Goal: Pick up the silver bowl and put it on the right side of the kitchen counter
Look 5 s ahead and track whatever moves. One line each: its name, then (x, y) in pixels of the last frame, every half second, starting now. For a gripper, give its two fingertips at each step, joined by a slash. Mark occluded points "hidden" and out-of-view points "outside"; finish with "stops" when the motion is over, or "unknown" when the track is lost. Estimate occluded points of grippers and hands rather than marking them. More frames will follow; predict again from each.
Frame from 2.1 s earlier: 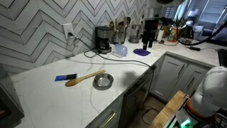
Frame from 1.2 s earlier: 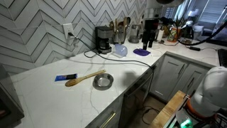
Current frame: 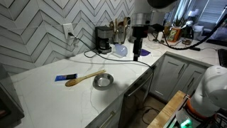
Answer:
silver bowl: (103, 81) (103, 81) (103, 81) (103, 81) (103, 81) (103, 81) (103, 81) (102, 81) (100, 82) (99, 82) (100, 76)
gripper: (138, 57)/(136, 61) (130, 68)/(128, 74) (127, 75)/(123, 79) (126, 75)/(122, 78) (124, 76)/(119, 80) (117, 76)/(110, 78) (114, 77)/(106, 76) (111, 78)/(104, 76) (108, 80)/(105, 79) (107, 79)/(107, 79) (106, 75)/(106, 75)

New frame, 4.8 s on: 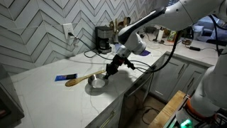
silver bowl: (98, 81) (105, 67) (118, 53) (125, 50) (129, 47) (128, 45) (127, 42) (128, 42) (129, 43) stops
gripper: (106, 78)/(106, 78) (112, 66)/(112, 66) (125, 53)/(125, 53) (135, 49)/(135, 49) (136, 49)/(136, 49) (134, 45)/(133, 45) (131, 43)/(131, 43) (131, 44)/(131, 44) (132, 46)/(132, 46) stops

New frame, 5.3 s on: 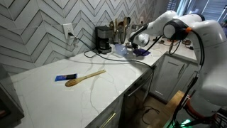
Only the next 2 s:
gripper: (132, 47)/(132, 47) (132, 48)/(132, 47) (133, 48)/(132, 46) (130, 44)/(128, 38) (135, 40)/(130, 33)

